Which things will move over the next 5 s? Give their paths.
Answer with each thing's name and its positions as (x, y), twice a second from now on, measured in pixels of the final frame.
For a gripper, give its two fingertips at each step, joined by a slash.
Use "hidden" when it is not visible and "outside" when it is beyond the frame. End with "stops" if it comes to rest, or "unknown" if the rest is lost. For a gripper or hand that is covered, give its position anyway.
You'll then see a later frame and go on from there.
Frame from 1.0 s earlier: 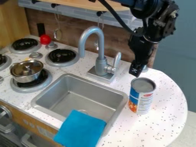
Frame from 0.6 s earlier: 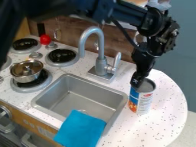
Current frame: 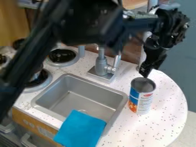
blue and white food can: (142, 96) (141, 97) (138, 101) (137, 104) (134, 108) (133, 112) (132, 115) (132, 118) (132, 122) (132, 123) (132, 124)
black robot gripper: (144, 76)/(156, 69) (147, 77)/(161, 73) (143, 83)/(160, 83) (140, 87)/(157, 88) (137, 90)/(153, 93) (133, 94)/(150, 98) (130, 97)/(148, 101) (128, 100)/(146, 104) (126, 102)/(146, 106) (129, 97)/(150, 99) (131, 91)/(154, 93)

